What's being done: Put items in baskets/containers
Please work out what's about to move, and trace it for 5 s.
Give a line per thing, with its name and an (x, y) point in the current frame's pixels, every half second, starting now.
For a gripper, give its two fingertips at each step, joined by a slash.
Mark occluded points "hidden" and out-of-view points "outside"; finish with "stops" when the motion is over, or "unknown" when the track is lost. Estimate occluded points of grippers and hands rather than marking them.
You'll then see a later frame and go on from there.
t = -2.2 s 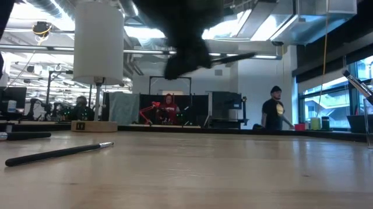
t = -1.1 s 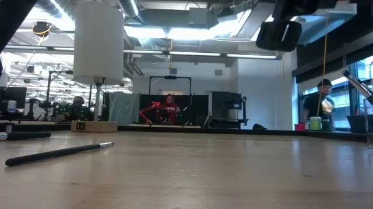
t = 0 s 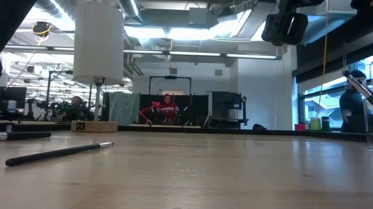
thick black makeup brush: (19, 136) (19, 136) (19, 136) (19, 136) (19, 136) (19, 136) (26, 132) (63, 114) (99, 96) (129, 81) hidden
robot's left gripper: outside outside/(299, 6) outside outside (180, 54)/(185, 54) (60, 83)/(63, 87) outside/(6, 132) outside (33, 130)/(31, 131) (148, 89)/(145, 91) (267, 56)/(265, 60)
robot's right gripper: outside outside outside outside outside outside outside outside outside outside (315, 5)/(309, 28)

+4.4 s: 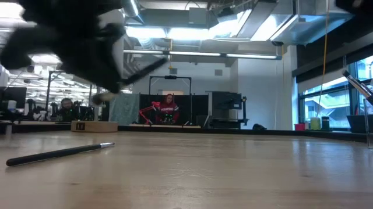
robot's left gripper: (120, 90)/(118, 92) (253, 62)/(252, 66) (281, 35)/(279, 40) (285, 35)/(283, 40) (278, 28)/(279, 42) (207, 17)/(216, 23) (150, 27)/(154, 23) (148, 22)/(152, 17) stops
robot's right gripper: outside outside/(305, 14) (304, 23)/(301, 43) (299, 31)/(296, 47) (292, 41)/(291, 46) outside outside outside outside outside outside

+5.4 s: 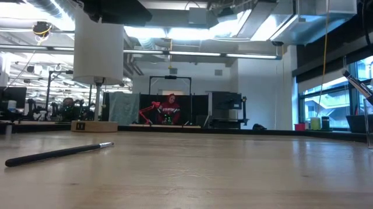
thin black brush with silver ferrule: (59, 153) (59, 153) (57, 153) (57, 153) (58, 153) (52, 152) (45, 149) (105, 106) (182, 54) (242, 16) (238, 26)
robot's left gripper: (146, 23)/(152, 19) (155, 78)/(160, 67) (107, 145)/(113, 144) (94, 124)/(100, 122) (87, 123)/(96, 122) (70, 152)/(80, 153) (80, 155)/(80, 155) (152, 108)/(153, 108) (234, 36)/(235, 36) outside (241, 8)/(241, 7)
robot's right gripper: outside outside outside outside outside outside outside (340, 27)/(336, 32) (320, 11)/(314, 20) (280, 24)/(279, 34) (267, 24)/(260, 45)

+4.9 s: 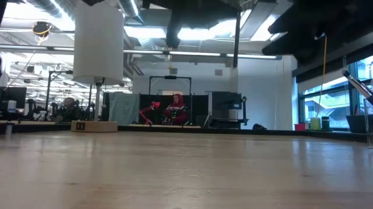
thin black brush with silver ferrule: (238, 28) (241, 20) (245, 16) (244, 16) hidden hidden hidden hidden hidden hidden hidden
robot's left gripper: (241, 12)/(241, 12) outside outside outside (236, 3)/outside (223, 26)/(232, 17) (222, 28)/(232, 19) (220, 36)/(229, 28) (218, 32)/(226, 27) (209, 73)/(214, 73) (207, 74)/(209, 72)
robot's right gripper: (269, 29)/(264, 49) (254, 1)/(246, 26) outside/(236, 20) (238, 1)/(237, 3) (251, 25)/(251, 27) (335, 7)/(334, 9) outside outside (306, 1)/(306, 5) (236, 25)/(235, 30) (219, 38)/(218, 42)

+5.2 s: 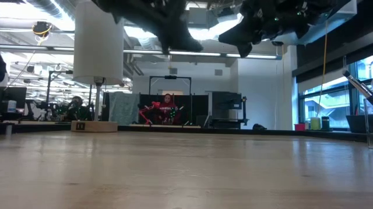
robot's left gripper: (202, 54)/(203, 52) (172, 35)/(173, 34) (145, 27)/(145, 25) (125, 26)/(125, 25) (111, 19)/(110, 17) (100, 26)/(99, 25) (100, 32)/(99, 30) (101, 34)/(101, 33) (104, 51)/(104, 51) (105, 57)/(104, 56) (105, 57)/(104, 56)
robot's right gripper: (220, 35)/(219, 38) (218, 36)/(218, 36) (233, 31)/(233, 32) (259, 14)/(259, 14) (277, 16)/(277, 17) (286, 43)/(286, 43) (295, 35)/(295, 35) (294, 55)/(294, 55) (284, 72)/(284, 72) stops

